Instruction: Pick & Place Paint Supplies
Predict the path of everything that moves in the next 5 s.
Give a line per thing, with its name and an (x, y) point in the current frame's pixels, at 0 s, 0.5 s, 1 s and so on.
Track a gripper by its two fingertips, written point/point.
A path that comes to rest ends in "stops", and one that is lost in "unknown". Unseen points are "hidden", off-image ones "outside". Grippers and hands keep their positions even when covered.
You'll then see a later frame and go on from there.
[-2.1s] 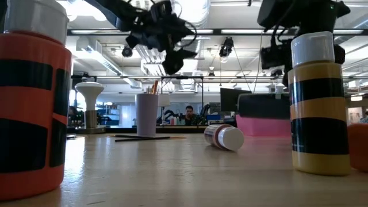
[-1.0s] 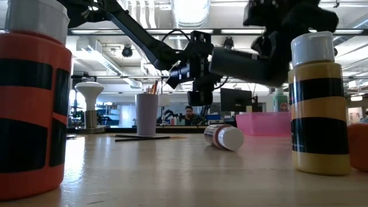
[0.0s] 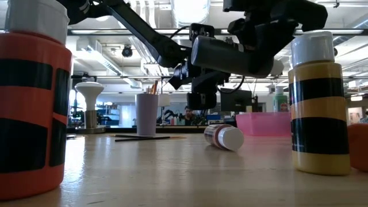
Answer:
dark grey paint bottle: (237, 58) (235, 59) (235, 59) (234, 59) (232, 53) (230, 49) (242, 56) (257, 62) (260, 54) (263, 45) (265, 37)
robot's left gripper: (222, 65)/(221, 36) (223, 65)/(220, 24) (224, 60)/(222, 21) (223, 56)/(222, 26) (221, 52)/(218, 24) (221, 50)/(216, 27) (249, 75)/(243, 57) (272, 81)/(271, 71) (273, 83)/(276, 78) (275, 69)/(277, 64) (278, 60)/(279, 55)
robot's right gripper: (249, 75)/(240, 73) (248, 74)/(240, 72) (248, 74)/(240, 72) (248, 73)/(240, 71) (265, 78)/(253, 76) (284, 64)/(276, 63) (281, 17)/(286, 21) (282, 17)/(288, 27) outside/(280, 13) stops

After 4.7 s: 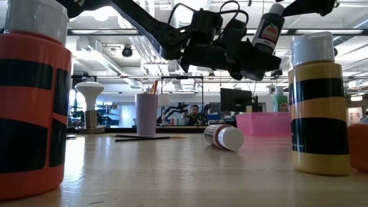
dark grey paint bottle: (265, 43) (266, 33) (265, 35) (265, 35) (265, 36) (265, 37) (265, 37) (264, 40) (261, 47) (258, 56) (259, 72)
robot's left gripper: (277, 63)/(279, 58) (279, 55)/(280, 50) (279, 55)/(280, 50) (279, 55)/(281, 50) (279, 56)/(280, 50) (279, 55)/(280, 50) (279, 55)/(281, 49) (270, 61)/(275, 55) (238, 76)/(245, 70) (235, 76)/(241, 71) (229, 87)/(236, 81)
robot's right gripper: (276, 1)/(280, 15) (273, 3)/(278, 12) (271, 2)/(276, 10) (271, 1)/(275, 9) (269, 6)/(275, 13) (269, 6)/(274, 13) (270, 7)/(273, 12) (271, 9)/(274, 13) (269, 15)/(272, 19) (266, 24)/(269, 27) (263, 46)/(268, 47)

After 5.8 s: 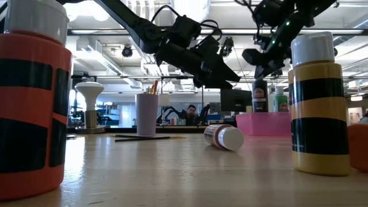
dark grey paint bottle: (260, 98) (260, 104) (260, 110) (263, 111) stops
robot's left gripper: (230, 86)/(238, 79) (230, 86)/(238, 79) (230, 87)/(237, 80) (230, 88)/(237, 80) (230, 88)/(237, 80) (225, 86)/(232, 79) (169, 70)/(175, 64) (126, 61)/(134, 46) (100, 95)/(115, 84) (78, 115)/(94, 114) (77, 125)/(93, 129)
robot's right gripper: (256, 77)/(261, 77) (259, 89)/(263, 88) (255, 93)/(260, 92) (257, 94)/(264, 92) (259, 91)/(266, 88) (258, 71)/(266, 68) (241, 39)/(243, 41) (233, 48)/(234, 51) (232, 52)/(232, 53) stops

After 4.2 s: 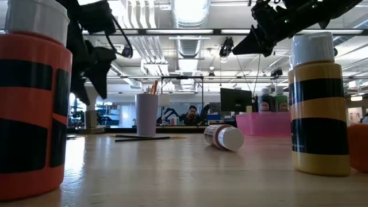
thin black paintbrush: (68, 139) (68, 139) (68, 139) (68, 139) (68, 139) (68, 139) (68, 139) (69, 139) (74, 135) (84, 121) (95, 110)
robot's left gripper: (87, 104)/(104, 98) (74, 121)/(91, 123) (77, 127)/(93, 131) (79, 134)/(93, 137) (82, 135)/(92, 137) (84, 136)/(91, 138) (84, 137)/(88, 137) (86, 137)/(87, 137) (90, 134)/(90, 134) (108, 117)/(108, 117) (117, 103)/(117, 103)

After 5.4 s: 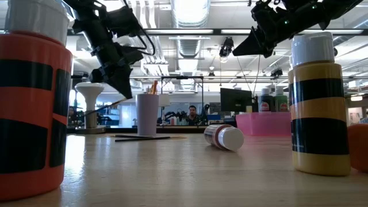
thin black paintbrush: (106, 107) (151, 74) (156, 62) (151, 65) (151, 77) (151, 90) (152, 101) (150, 108) (148, 110) stops
robot's left gripper: (130, 97)/(130, 97) (161, 52)/(162, 52) (162, 33)/(162, 33) (153, 39)/(153, 39) (147, 47)/(147, 47) (153, 67)/(153, 67) (155, 79)/(155, 79) (154, 86)/(154, 86) (152, 88)/(155, 88) (155, 68)/(160, 66) (161, 47)/(163, 41)

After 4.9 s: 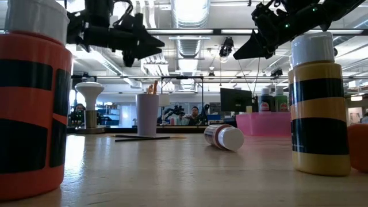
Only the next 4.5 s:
robot's left gripper: (161, 51)/(164, 45) (153, 57)/(157, 53) (125, 78)/(128, 76) (109, 80)/(115, 79) (101, 88)/(103, 88) (117, 79)/(119, 76) (149, 61)/(153, 57) (149, 64)/(153, 59) (150, 60)/(153, 57) (152, 56)/(155, 53)
robot's right gripper: (234, 57)/(235, 58) (233, 55)/(234, 58) (227, 64)/(229, 67) (225, 64)/(227, 67) (224, 62)/(225, 63) (220, 37)/(219, 41) (264, 16)/(259, 23) (296, 0)/(289, 20) (309, 31)/(300, 46) (316, 51)/(305, 66)

